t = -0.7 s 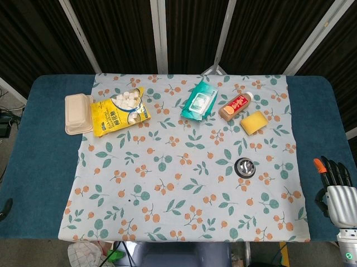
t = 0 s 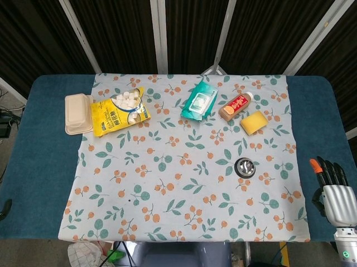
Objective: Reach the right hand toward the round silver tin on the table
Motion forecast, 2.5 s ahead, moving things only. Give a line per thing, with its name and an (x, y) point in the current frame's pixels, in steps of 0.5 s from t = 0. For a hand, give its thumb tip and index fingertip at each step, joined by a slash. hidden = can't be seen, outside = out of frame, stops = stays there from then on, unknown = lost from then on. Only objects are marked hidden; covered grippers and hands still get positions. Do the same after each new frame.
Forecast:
right robot hand: (321, 189)/(312, 160) (293, 184)/(282, 157) (256, 168)/(243, 146) (233, 164)/(221, 144) (234, 165)/(223, 146) (234, 167)/(222, 148)

